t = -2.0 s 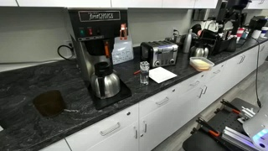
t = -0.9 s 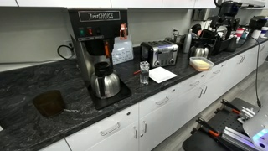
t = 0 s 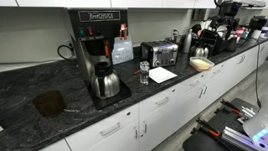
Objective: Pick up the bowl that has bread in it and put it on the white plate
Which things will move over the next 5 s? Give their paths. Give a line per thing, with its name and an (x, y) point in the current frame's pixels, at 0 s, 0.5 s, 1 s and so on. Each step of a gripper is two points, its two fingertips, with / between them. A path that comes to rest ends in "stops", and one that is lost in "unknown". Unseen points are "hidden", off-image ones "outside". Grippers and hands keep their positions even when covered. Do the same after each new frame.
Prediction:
gripper: (226, 38)/(213, 36) (211, 45)/(198, 43) (207, 50)/(194, 49) (207, 53)/(195, 51) (206, 58)/(195, 56) (203, 63)/(192, 61) (200, 63)/(190, 63) (197, 59)/(190, 59) (198, 60)/(191, 60) (198, 62)/(191, 62) (197, 65)/(191, 64)

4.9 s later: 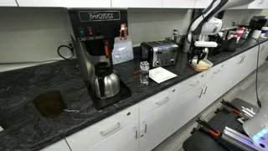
clear plastic bowl with bread: (201, 64) (201, 64) (203, 63) (203, 58) (201, 53) (199, 50) (196, 51) (182, 56) (176, 59) (171, 62) (164, 63)
gripper: (197, 64)/(191, 64) (195, 65)/(194, 65) (198, 63)/(197, 63) (199, 58)/(198, 58) (199, 53)/(198, 53) (200, 50)/(200, 50) (198, 51)/(197, 51) (185, 57)/(184, 57) (183, 59)/(183, 59) (179, 62)/(179, 62) (172, 62)/(172, 63)

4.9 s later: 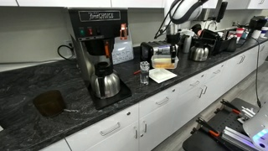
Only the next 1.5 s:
clear plastic bowl with bread: (165, 62) (161, 70) stops
gripper: (173, 62)/(173, 62) (168, 67)/(168, 68) (169, 70)/(170, 70) (167, 65)/(168, 68)

